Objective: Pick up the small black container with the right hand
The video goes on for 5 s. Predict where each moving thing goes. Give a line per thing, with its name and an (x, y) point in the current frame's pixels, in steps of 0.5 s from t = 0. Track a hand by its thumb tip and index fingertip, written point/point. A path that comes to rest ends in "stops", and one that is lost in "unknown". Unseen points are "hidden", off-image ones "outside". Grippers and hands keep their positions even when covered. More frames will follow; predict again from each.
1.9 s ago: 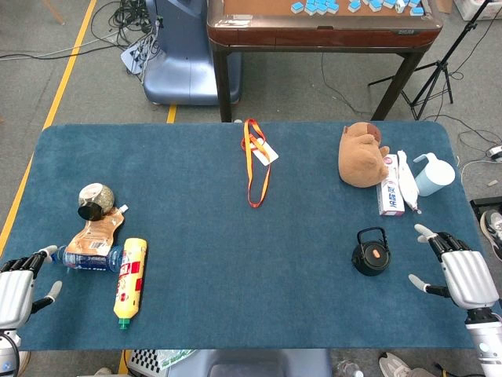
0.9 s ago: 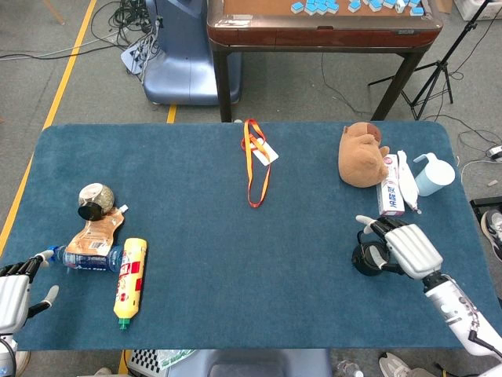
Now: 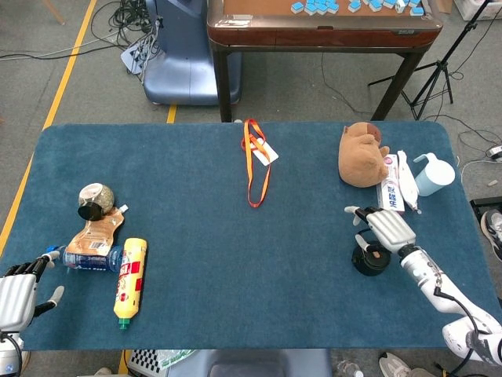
small black teapot: (371, 256) (371, 258) (372, 263) (371, 265) stops
left hand: (62, 287)/(59, 253) (64, 289)/(60, 254) (65, 287)/(62, 253) (67, 287)/(65, 254) (68, 289)/(66, 254) (64, 292)/(62, 258) (66, 293)/(64, 259) (66, 295)/(64, 261) stops
right hand: (357, 236)/(345, 209) (357, 242)/(345, 216) (365, 253)/(353, 225) (371, 280)/(356, 249) (380, 287)/(366, 254) (385, 288)/(373, 257) (383, 301)/(376, 268) (381, 305)/(376, 273) (379, 307)/(374, 275) (378, 313)/(372, 281) (380, 313)/(377, 284)

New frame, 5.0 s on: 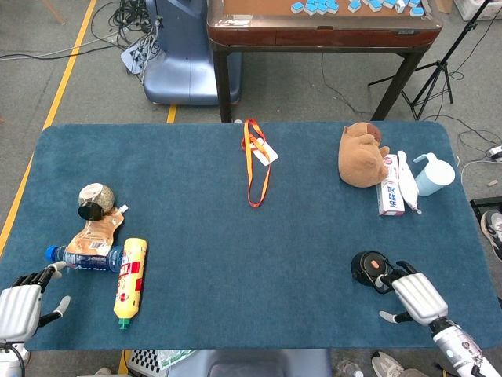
small black teapot: (370, 269) (370, 269) (371, 276) (371, 278) (366, 282) (363, 277) (370, 263) (372, 254) (374, 252) (376, 250) (377, 246)
right hand: (380, 313)/(377, 284) (380, 317)/(380, 287) (380, 308)/(380, 288) (369, 298)/(375, 278) (363, 287)/(374, 280) (360, 280)/(373, 273) (365, 265)/(381, 259) (359, 250)/(382, 250) (357, 241)/(381, 244) (360, 231)/(381, 241) (366, 228)/(382, 239)

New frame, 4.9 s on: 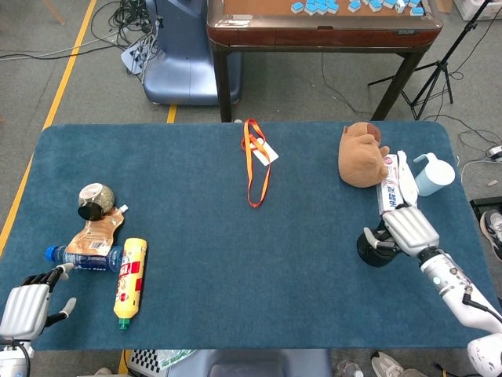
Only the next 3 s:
small black teapot: (376, 247) (380, 242) (380, 240) (374, 236) (355, 233) (336, 231) (336, 232)
right hand: (365, 229)/(382, 240) (370, 227)/(384, 236) (369, 224)/(382, 234) (361, 223)/(374, 231) (338, 224)/(351, 229) (318, 225)/(329, 229) (318, 225)/(329, 229)

